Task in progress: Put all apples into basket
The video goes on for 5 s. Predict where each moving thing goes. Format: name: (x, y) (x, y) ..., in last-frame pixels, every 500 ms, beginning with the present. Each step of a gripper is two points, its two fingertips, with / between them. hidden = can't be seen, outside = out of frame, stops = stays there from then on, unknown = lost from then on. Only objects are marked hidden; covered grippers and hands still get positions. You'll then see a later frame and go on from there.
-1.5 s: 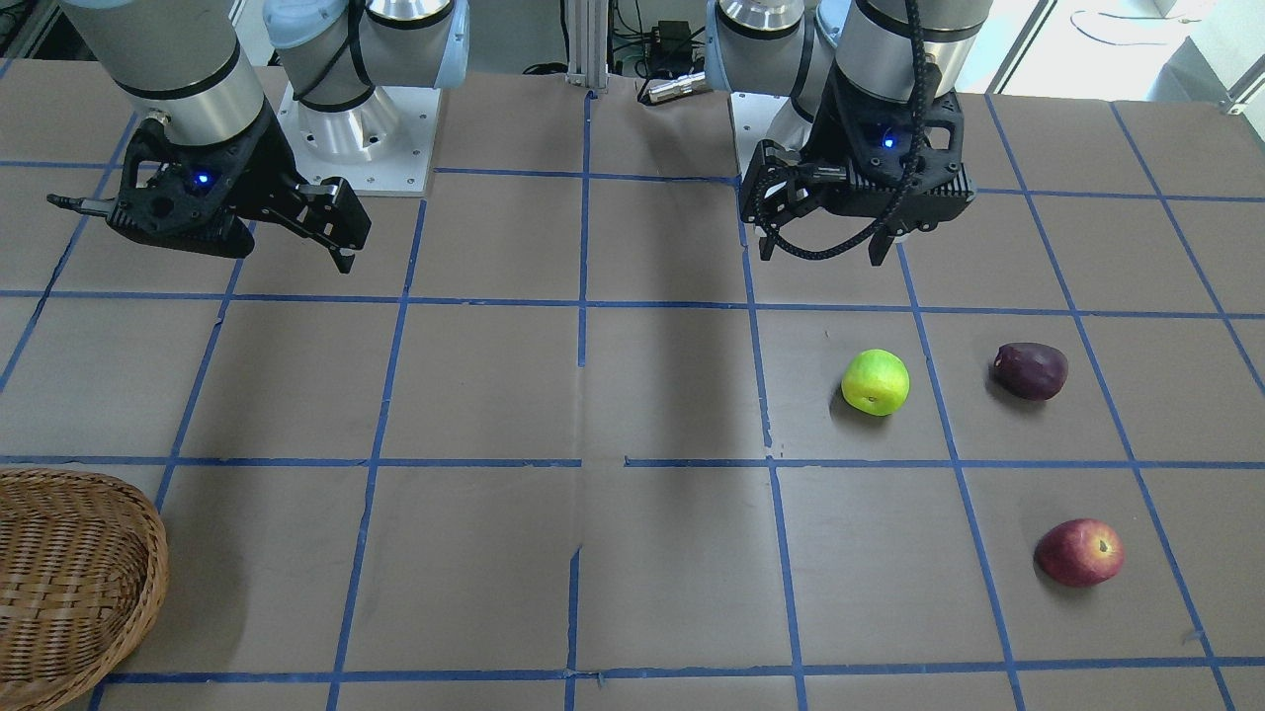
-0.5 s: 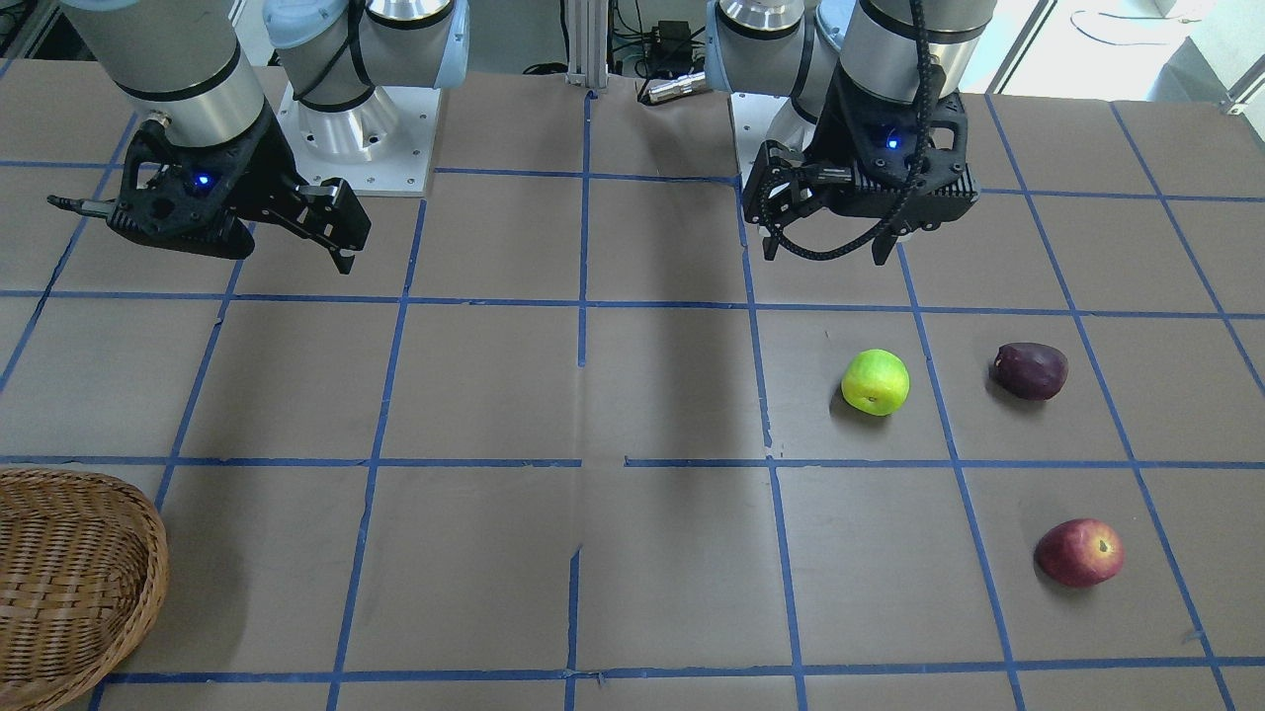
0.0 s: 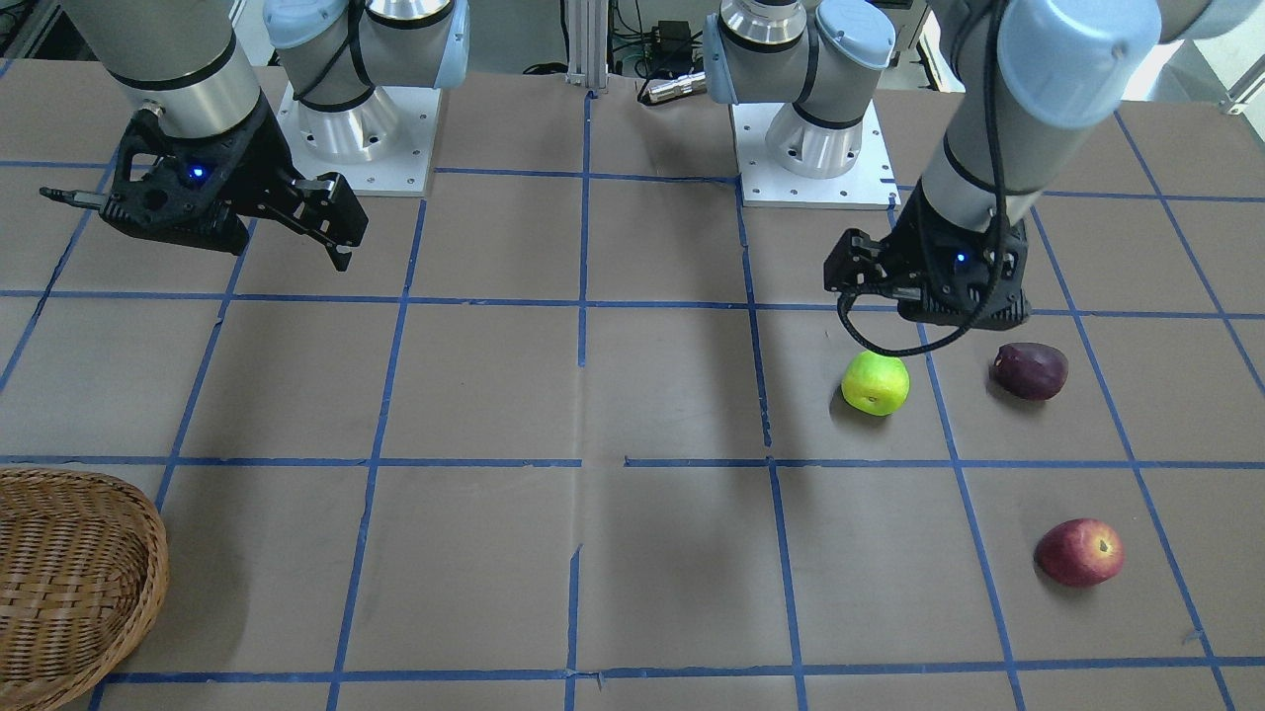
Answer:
green apple: (876, 381) (876, 381) (876, 381) (869, 381) (861, 381) (817, 405) (762, 427) (683, 435) (604, 443) stops
robot's left gripper: (932, 319)/(844, 310) (935, 397)/(863, 376) (910, 407)/(847, 384) (903, 401)/(841, 378) (890, 387)/(832, 366) (869, 401)/(812, 396) (774, 422)/(715, 431) (657, 426)/(598, 442) (618, 428)/(560, 445) (615, 431)/(550, 449) (678, 421)/(609, 441)
robot's right gripper: (343, 265)/(248, 251) (340, 267)/(245, 253) (336, 268)/(241, 254) (338, 269)/(243, 254) (338, 269)/(244, 254) (337, 269)/(243, 254) (311, 284)/(216, 266) (290, 289)/(197, 269) (291, 288)/(197, 269) (301, 288)/(210, 271) (340, 286)/(250, 274)

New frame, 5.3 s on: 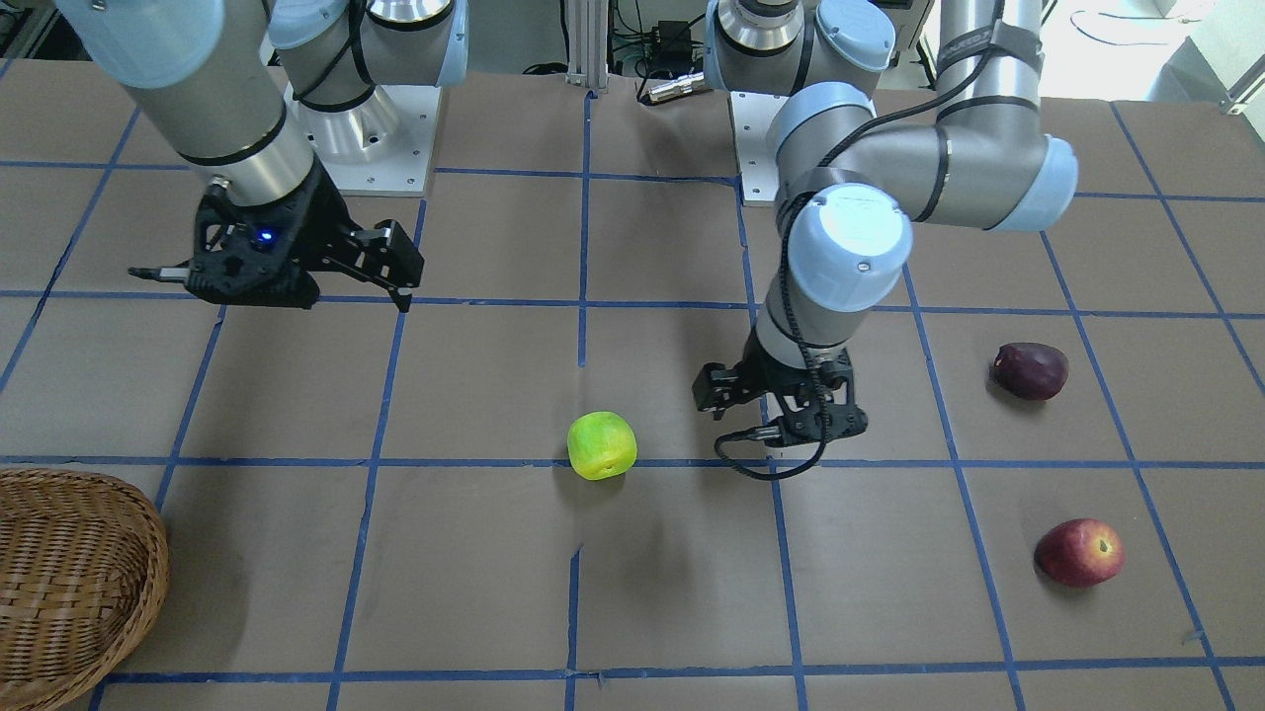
green apple: (601, 444) (601, 444) (601, 444) (601, 444) (601, 444) (485, 460) (300, 484) (116, 509) hidden hidden hidden
dark purple apple: (1030, 369) (1030, 369) (1030, 369) (1030, 369) (1030, 369) (992, 379) (931, 395) (870, 411) (760, 426) (644, 442) (579, 450)
robot's left gripper: (785, 402)/(711, 414) (963, 370)/(883, 373) (1084, 366)/(1010, 354) (1071, 381)/(1005, 361) (1056, 386)/(995, 358) (1049, 389)/(993, 363) (1039, 412)/(975, 395) (909, 414)/(842, 416) (751, 428)/(687, 446) (653, 433)/(591, 457) (620, 432)/(562, 458)
robot's right gripper: (402, 305)/(314, 301) (494, 344)/(407, 350) (587, 400)/(507, 414) (638, 438)/(565, 450) (640, 444)/(570, 454) (631, 444)/(567, 453) (539, 470)/(465, 471) (185, 523)/(94, 510) (37, 565)/outside outside outside

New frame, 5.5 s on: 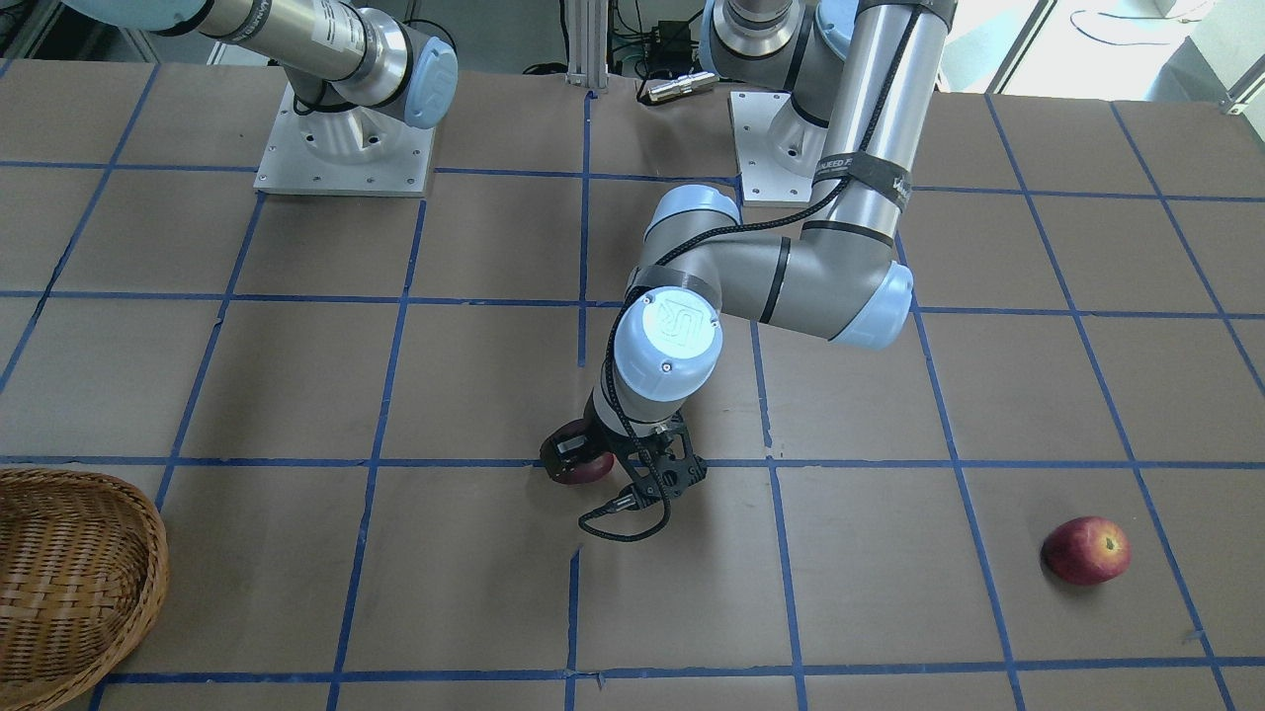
dark purple apple: (579, 450) (579, 450) (579, 450) (579, 450) (579, 450) (579, 450) (579, 450) (576, 453) (556, 468) (536, 484) (344, 513)
red apple: (1085, 551) (1085, 551) (1085, 551) (1088, 550) (1089, 549) (1089, 549) (1089, 549) (1075, 545) (1013, 525) (952, 504) (821, 481)
robot's left gripper: (631, 437)/(566, 466) (691, 447)/(621, 474) (876, 467)/(798, 478) (1065, 507)/(984, 497) (1156, 528)/(1076, 509) (1159, 537)/(1084, 518) (1132, 548)/(1063, 531) (1117, 560)/(1055, 543) (1085, 550)/(1030, 538) (983, 506)/(930, 506) (832, 456)/(778, 467)
robot's right gripper: outside (41, 571)/outside (310, 524)/(211, 529) (524, 459)/(438, 464) (608, 433)/(531, 439) (620, 443)/(546, 451) (609, 454)/(537, 461) (608, 454)/(537, 460) (610, 457)/(544, 464) (573, 485)/(501, 488) (266, 550)/(176, 550)

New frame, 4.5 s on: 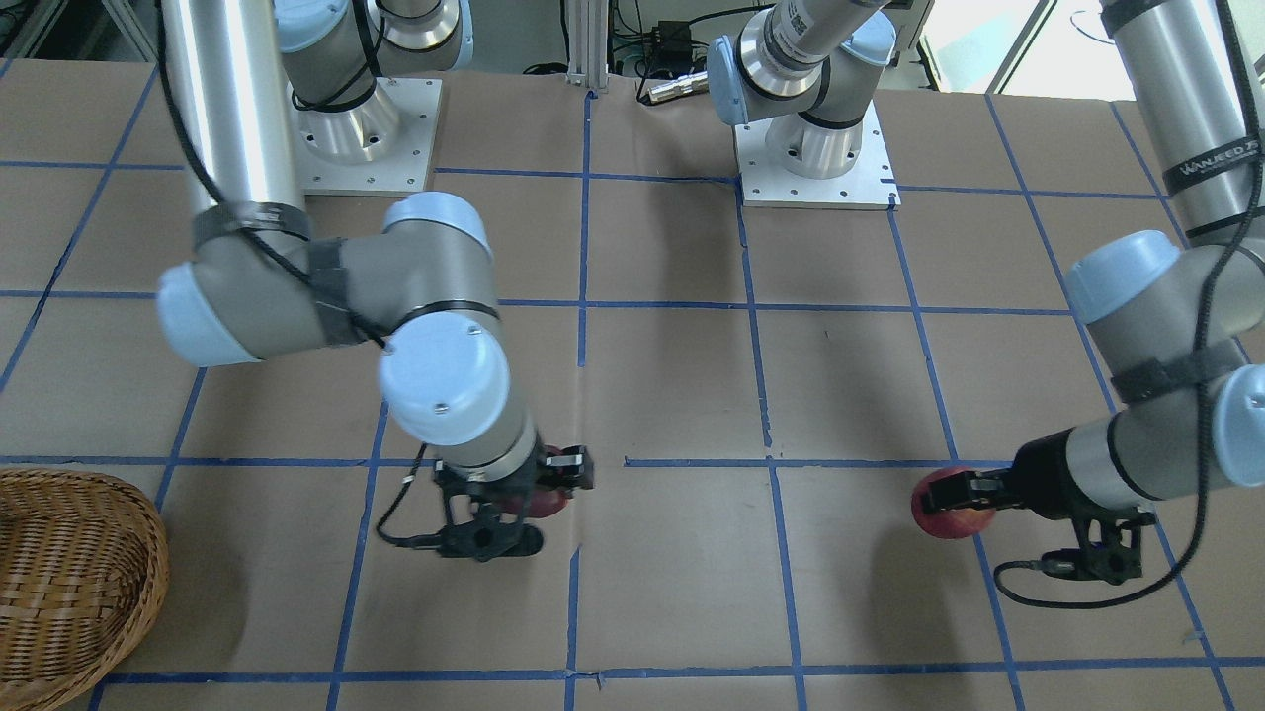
dark purple apple: (536, 484) (342, 514) (148, 543) (6, 568) (7, 579) stops
red apple: (951, 504) (819, 480) (687, 457) (591, 440) (591, 440) (591, 440) (591, 440) (591, 440) (591, 440) (591, 440) (563, 446)
robot's left gripper: (981, 505)/(928, 505) (830, 456)/(775, 467) (669, 432)/(615, 453) (615, 427)/(565, 451) (648, 433)/(582, 459) (744, 386)/(667, 400) (824, 303)/(736, 313) (878, 293)/(789, 307) (901, 283)/(807, 289) (905, 286)/(808, 283) (917, 292)/(817, 289)
robot's right gripper: (570, 486)/(498, 488) (261, 550)/(171, 550) (62, 556)/outside (24, 577)/outside (23, 572)/outside (19, 559)/outside (204, 506)/(105, 507) (492, 439)/(405, 429) (608, 420)/(531, 408) (624, 432)/(552, 420) (624, 447)/(555, 436)

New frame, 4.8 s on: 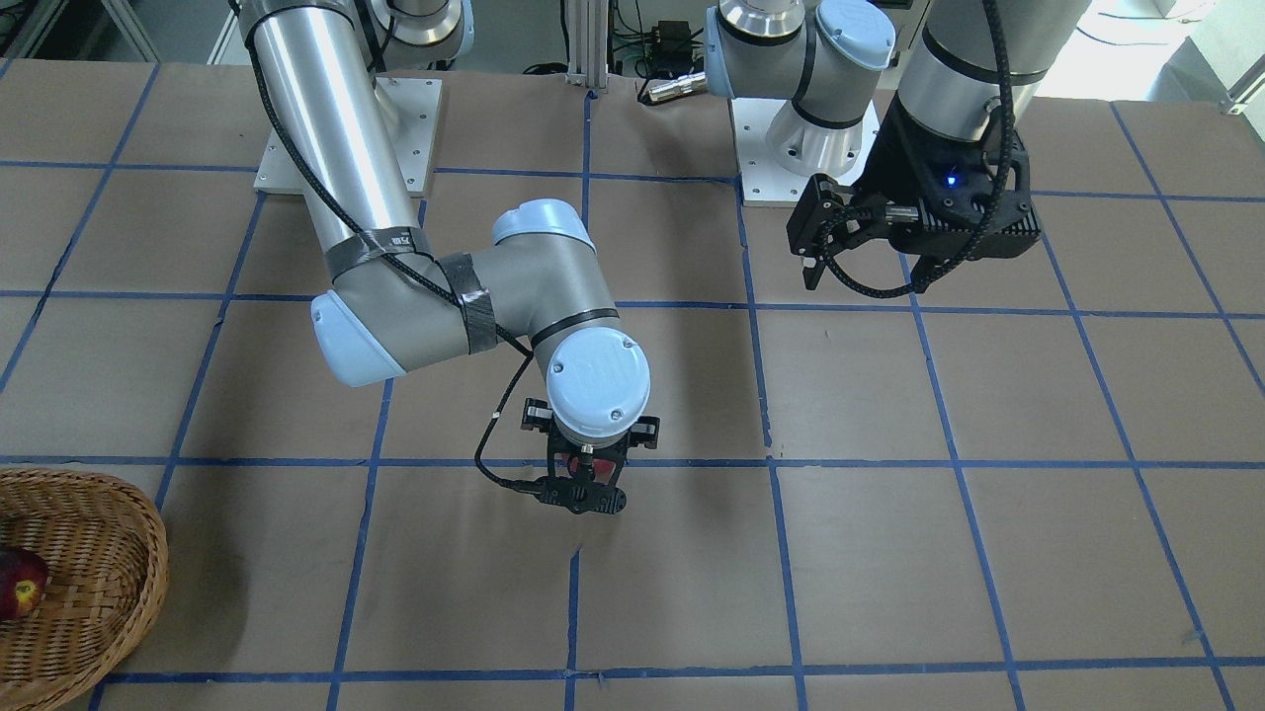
red apple: (591, 440) (527, 453) (464, 465) (349, 481) (96, 509) hidden hidden hidden hidden hidden hidden
robot's right gripper: (624, 442)/(554, 430) (617, 450)/(560, 440) (583, 469)/(523, 455) (384, 494)/(312, 476) (108, 523)/(22, 518) outside outside outside outside outside (36, 396)/outside

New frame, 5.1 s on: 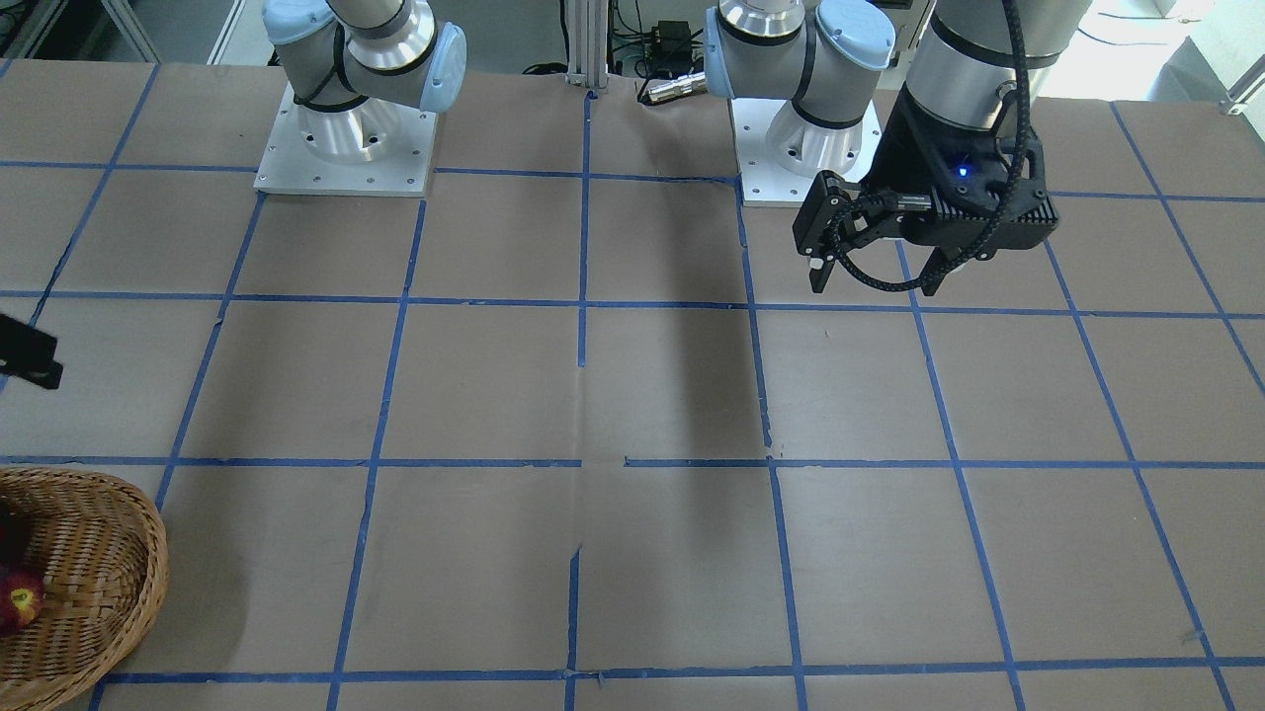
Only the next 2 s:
robot's right gripper: (54, 379)/outside (241, 258)/(131, 249) (335, 204)/(234, 194) (334, 201)/(234, 190) (334, 219)/(233, 211)

